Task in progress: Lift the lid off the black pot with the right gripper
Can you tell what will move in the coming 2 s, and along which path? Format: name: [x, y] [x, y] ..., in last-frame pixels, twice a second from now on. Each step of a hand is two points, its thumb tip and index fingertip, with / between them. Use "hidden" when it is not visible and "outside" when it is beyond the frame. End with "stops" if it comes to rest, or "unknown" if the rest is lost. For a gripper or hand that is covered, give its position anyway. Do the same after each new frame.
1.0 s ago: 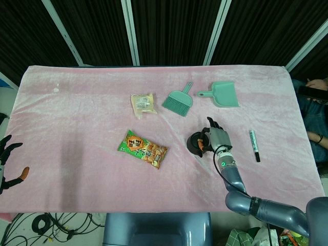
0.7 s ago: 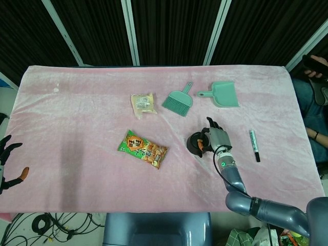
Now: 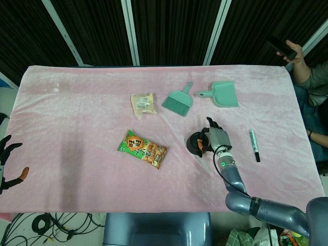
round black pot lid: [199, 140] [199, 136] [220, 136] [229, 155] [228, 161]
right robot hand: [199, 142]/[201, 138] [198, 136]/[200, 133] [220, 137]/[221, 133] [229, 156]/[230, 152] [228, 162]/[229, 159]
human hand: [287, 41]/[277, 53] [322, 51]/[304, 43] [320, 45]/[307, 42] [318, 49]/[305, 43] [314, 47]/[304, 43]

